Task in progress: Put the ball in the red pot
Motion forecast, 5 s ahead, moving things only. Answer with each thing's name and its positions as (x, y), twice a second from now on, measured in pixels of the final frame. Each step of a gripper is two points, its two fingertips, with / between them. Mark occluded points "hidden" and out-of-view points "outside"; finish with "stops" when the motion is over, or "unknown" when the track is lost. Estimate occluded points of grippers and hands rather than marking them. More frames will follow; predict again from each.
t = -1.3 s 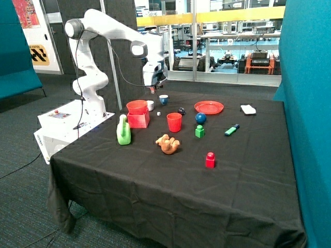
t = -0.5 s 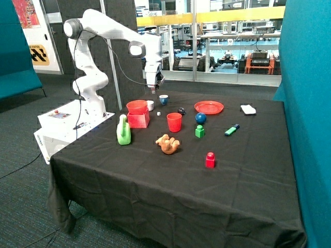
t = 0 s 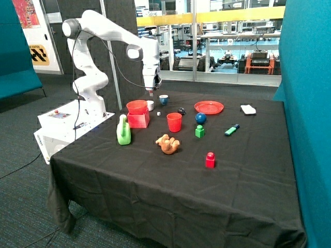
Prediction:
robot gripper: (151, 96)/(155, 93) (149, 96)/(152, 93) (147, 96)/(150, 93) (144, 96)/(148, 94) (141, 97)/(144, 95) (138, 100)/(141, 98) (137, 101)/(140, 99) (137, 102)/(140, 100) (138, 104)/(141, 102) stops

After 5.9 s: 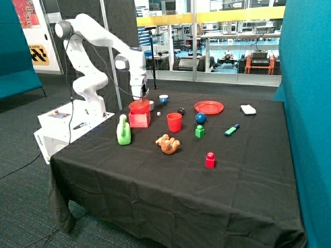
red bowl: (140, 106) (141, 104) (143, 102) (146, 101) (148, 100) (148, 107) (148, 115) (147, 121) (146, 127) stops
robot gripper: (141, 102)/(142, 101) (142, 99)/(143, 98) (143, 96)/(144, 95) (146, 95)/(147, 94) (148, 94)/(149, 93) (149, 100)/(150, 99) (150, 107)/(151, 106) (149, 114)/(150, 113) (148, 119)/(149, 118) stops

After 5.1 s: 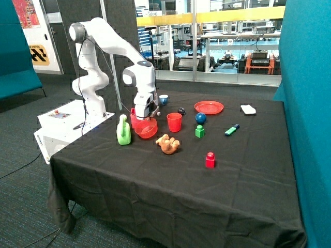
robot gripper: (148, 121)/(149, 119) (146, 121)/(149, 118) (144, 121)/(149, 116) (150, 115)/(155, 111) (157, 110)/(161, 106) (163, 106)/(167, 102) (170, 104)/(174, 100) (177, 102)/(180, 99) (182, 103)/(185, 99) (186, 103)/(189, 100) (189, 106)/(192, 102)

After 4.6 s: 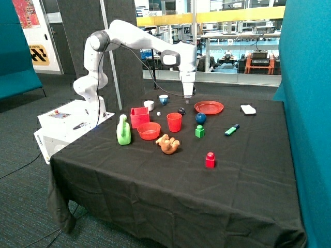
robot gripper: (187, 103)/(190, 100) (190, 107)/(193, 103) (193, 110)/(196, 106) (196, 112)/(199, 108) (198, 113)/(201, 109) (199, 115)/(202, 111) (200, 117)/(202, 113) (200, 118)/(202, 114) stops

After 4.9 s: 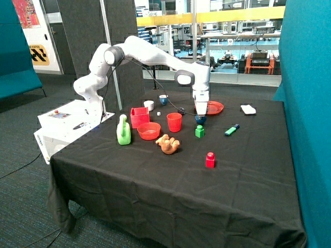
blue ball: (201, 118) (200, 118) (199, 117) (197, 113) (193, 107) (187, 100) (179, 96) (171, 94) (164, 95) (157, 96) (151, 98)
robot gripper: (200, 120)/(202, 116) (199, 120)/(201, 116) (198, 118)/(200, 115) (196, 114)/(198, 111) (192, 107)/(195, 105) (185, 101)/(189, 98) (177, 96)/(182, 94) (169, 94)/(173, 92) (162, 95)/(166, 93) (155, 96)/(160, 94) (148, 97)/(154, 96)

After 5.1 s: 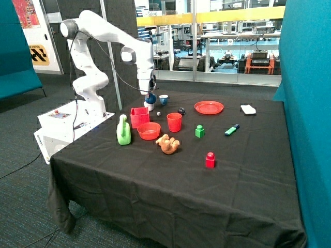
blue ball: (151, 98) (147, 99) (143, 101) (140, 103) (138, 106) (138, 110) (138, 111) (138, 111) stops
robot gripper: (147, 98)/(153, 96) (143, 99)/(150, 97) (139, 100)/(146, 98) (136, 103)/(143, 101) (134, 107)/(141, 104) (134, 110)/(141, 108) (134, 112)/(141, 109) (135, 112)/(142, 109) stops

